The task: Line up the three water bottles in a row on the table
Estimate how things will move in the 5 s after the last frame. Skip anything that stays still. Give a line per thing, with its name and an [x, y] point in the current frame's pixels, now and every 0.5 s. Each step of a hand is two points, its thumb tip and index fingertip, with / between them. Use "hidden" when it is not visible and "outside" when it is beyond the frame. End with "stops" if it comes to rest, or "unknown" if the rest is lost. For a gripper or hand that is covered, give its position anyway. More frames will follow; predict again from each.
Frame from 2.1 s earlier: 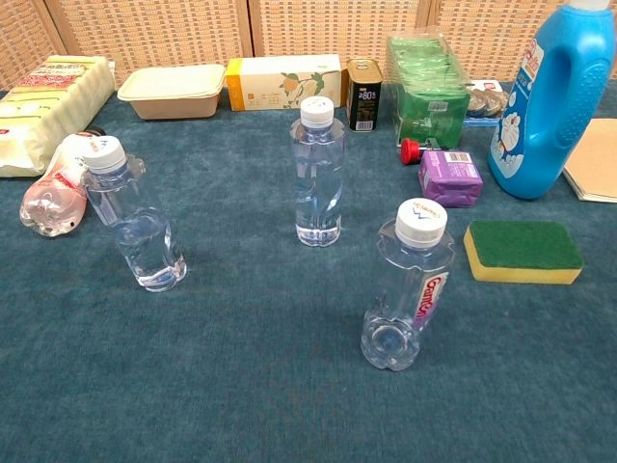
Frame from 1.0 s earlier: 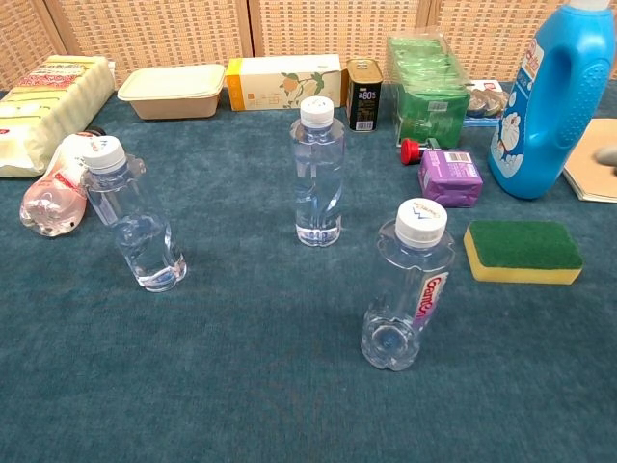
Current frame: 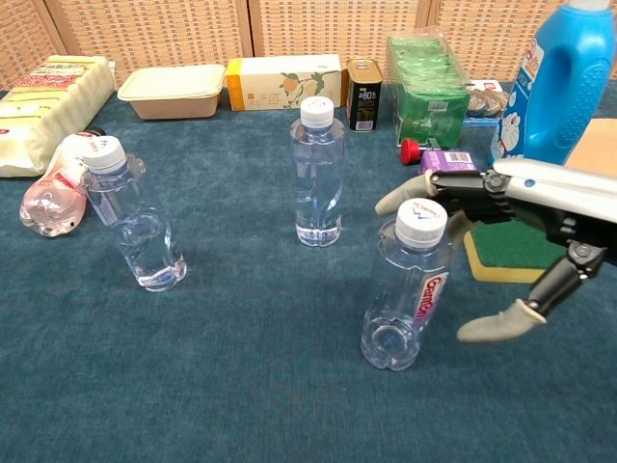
clear water bottle with red Ganten label: [406, 287] [420, 255] [421, 197] [420, 186] [435, 194] [441, 200] stops
right robot hand: [460, 335]/[378, 209] [433, 268]/[391, 200] [429, 202]/[400, 143] [426, 184]/[397, 128] [446, 191]/[403, 127] [479, 133]/[431, 14] [423, 105]/[360, 3] [357, 149]/[292, 62] [330, 180]/[281, 118] [318, 176]/[285, 132] [321, 170]/[291, 134]

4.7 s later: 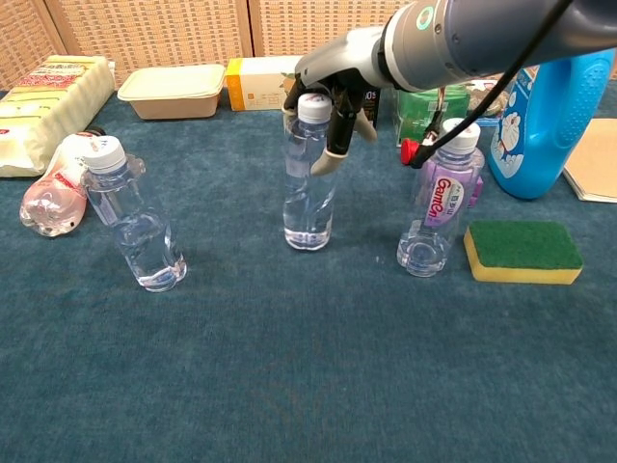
clear water bottle with white cap: [310, 175] [318, 168] [328, 165] [334, 186] [335, 195] [335, 202] stops
left robot hand: outside outside outside outside outside outside outside outside outside [39, 257]/[83, 132] [121, 260]/[156, 148]
right robot hand: [313, 172]/[287, 132] [326, 168]/[293, 136] [337, 169]/[302, 144] [344, 192]/[308, 163] [346, 176]/[298, 141] [365, 145]/[311, 93] [417, 88]/[371, 0] outside outside outside outside

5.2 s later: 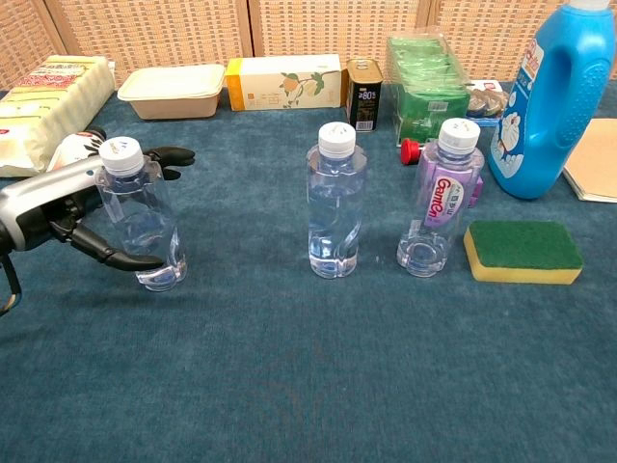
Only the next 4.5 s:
clear water bottle with white cap: [142, 215] [143, 209] [196, 202] [224, 204] [234, 206] [237, 208] [234, 209] stops
left robot hand: [162, 262]/[193, 156] [178, 239]/[185, 215] [232, 231]/[236, 216] [258, 232]/[260, 217] [267, 234]/[270, 219] [271, 237]/[286, 188] [264, 245]/[282, 146] [259, 242]/[278, 139] [249, 244]/[270, 133] [232, 231]/[254, 115]

